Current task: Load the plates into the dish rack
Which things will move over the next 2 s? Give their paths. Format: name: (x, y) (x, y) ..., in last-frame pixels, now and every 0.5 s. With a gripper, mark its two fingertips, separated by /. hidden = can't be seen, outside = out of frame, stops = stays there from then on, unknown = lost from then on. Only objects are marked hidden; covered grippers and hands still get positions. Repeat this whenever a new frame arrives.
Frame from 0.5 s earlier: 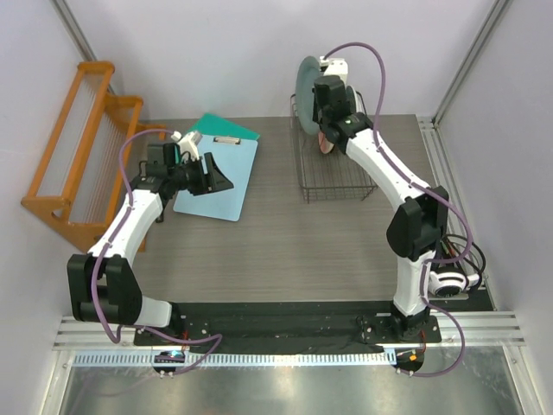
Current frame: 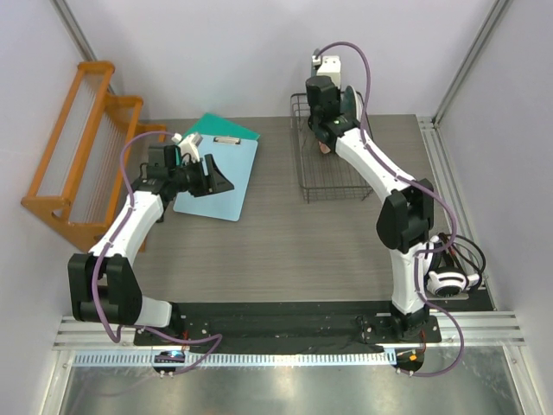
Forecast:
gray-green plate: (316, 97) (318, 111) (319, 118) stops
robot's right gripper: (328, 100)/(330, 100) (329, 111)/(331, 111) (325, 123)/(327, 123) (307, 131)/(332, 128) (330, 128)/(364, 125)

